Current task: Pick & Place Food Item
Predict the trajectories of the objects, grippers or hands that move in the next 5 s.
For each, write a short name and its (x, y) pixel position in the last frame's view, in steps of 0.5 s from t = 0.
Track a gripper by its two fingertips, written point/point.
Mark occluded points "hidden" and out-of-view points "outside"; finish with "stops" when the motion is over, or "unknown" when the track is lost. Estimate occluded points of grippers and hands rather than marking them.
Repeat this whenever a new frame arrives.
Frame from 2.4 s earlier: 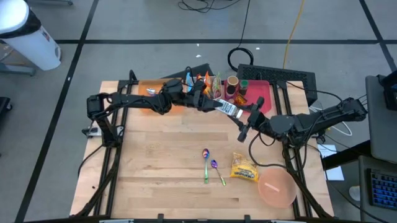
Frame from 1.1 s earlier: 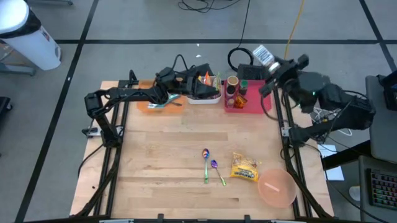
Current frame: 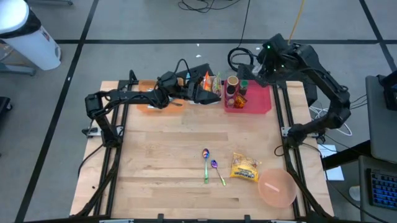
robot's right gripper: (259, 74)/(265, 68) (261, 84)/(264, 78) (257, 87)/(260, 80) (254, 88)/(257, 81) (255, 99)/(257, 92) (254, 103)/(256, 96) stops

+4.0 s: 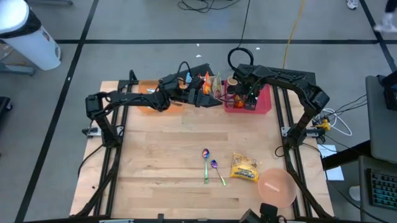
robot's left gripper: (222, 104)/(218, 102) (222, 104)/(218, 102) (222, 104)/(218, 102) (222, 104)/(218, 102) (222, 104)/(218, 102) (222, 104)/(218, 102) (222, 104)/(218, 102) (221, 106)/(217, 105) (207, 101)/(199, 107) (192, 110)/(191, 120) (197, 116)/(199, 125)
robot's right gripper: (252, 103)/(254, 96) (252, 103)/(254, 96) (252, 103)/(254, 96) (252, 103)/(254, 96) (252, 103)/(254, 96) (252, 105)/(254, 94) (256, 107)/(258, 95) (250, 95)/(257, 84) (227, 106)/(230, 98) (224, 124)/(222, 119) (223, 119)/(222, 117)

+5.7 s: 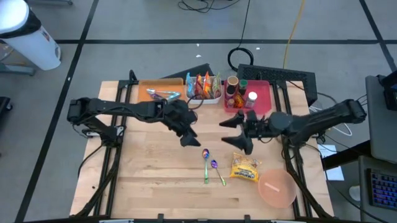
large iridescent spoon: (206, 165) (206, 165) (206, 165) (206, 165) (206, 165) (206, 165) (206, 165) (208, 165) (209, 162) (212, 147) (217, 128)
robot's left gripper: (198, 136)/(201, 145) (195, 144)/(202, 151) (196, 160)/(205, 162) (201, 165)/(210, 167) (203, 161)/(212, 162) (205, 158)/(213, 159) (205, 159)/(212, 159) (203, 160)/(206, 160) (206, 159)/(206, 159) (212, 145)/(212, 145) (222, 119)/(222, 119)
robot's right gripper: (222, 138)/(219, 125) (236, 148)/(237, 132) (236, 166)/(234, 153) (236, 166)/(234, 153) (237, 166)/(235, 153) (237, 166)/(235, 153) (237, 166)/(235, 153) (237, 166)/(235, 153) (237, 168)/(235, 154) (238, 168)/(235, 154) (231, 153)/(229, 142)

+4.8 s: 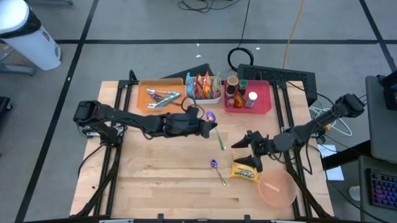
large iridescent spoon: (215, 129) (220, 126) (220, 126) (220, 126) (220, 126) (226, 118) (231, 109) (237, 101) stops
robot's left gripper: (217, 125)/(217, 125) (222, 120)/(222, 120) (222, 120)/(222, 120) (222, 121)/(222, 121) (222, 121)/(223, 122) (222, 122)/(224, 124) (224, 120)/(226, 122) (224, 111)/(224, 106) (223, 112)/(224, 106) (221, 109)/(223, 102) (217, 93)/(220, 92)
robot's right gripper: (234, 161)/(232, 148) (229, 145)/(227, 136) (224, 143)/(223, 138) (224, 140)/(223, 139) (223, 140)/(223, 140) (223, 135)/(223, 135) (232, 117)/(232, 117) (249, 102)/(249, 102) (248, 100)/(248, 100) stops

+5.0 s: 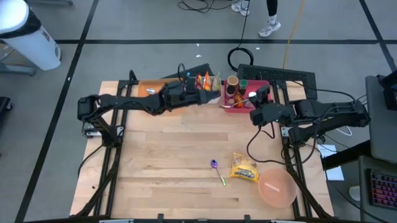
large iridescent spoon: (236, 103) (238, 109) (238, 110) (238, 111) (237, 111) (237, 111) (236, 111) (235, 110) (224, 106) (205, 93) (190, 85)
robot's left gripper: (217, 93)/(220, 92) (211, 75)/(216, 86) (224, 106)/(225, 120) (227, 118)/(226, 131) (225, 111)/(225, 124) (225, 110)/(225, 123) (224, 115)/(224, 118) (223, 118)/(223, 118) (214, 118)/(214, 118) (185, 108)/(185, 108) (172, 91)/(172, 91)
robot's right gripper: (249, 98)/(249, 98) (251, 103)/(251, 103) (244, 107)/(244, 107) (243, 108)/(243, 108) (241, 109)/(241, 109) (242, 107)/(242, 107) (241, 106)/(241, 106) (241, 106)/(241, 105) (245, 102)/(247, 95) (248, 99)/(251, 89) (245, 96)/(250, 87)

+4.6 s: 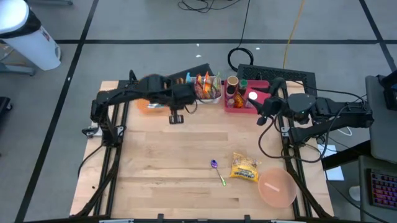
large iridescent spoon: (198, 89) (188, 83) (177, 77) (168, 79) (163, 91) (163, 99) (161, 98) (156, 94) (154, 91) stops
robot's left gripper: (179, 104)/(179, 104) (171, 86)/(171, 86) (166, 68)/(166, 68) (164, 80)/(164, 80) (157, 91)/(157, 91) (159, 97)/(159, 97) (159, 101)/(159, 101) (156, 101)/(156, 101) (154, 101)/(156, 102) (162, 88)/(163, 87) (164, 65)/(165, 70)
robot's right gripper: (247, 98)/(251, 88) (245, 96)/(250, 87) (245, 93)/(250, 85) (246, 90)/(250, 83) (244, 87)/(248, 82) stops

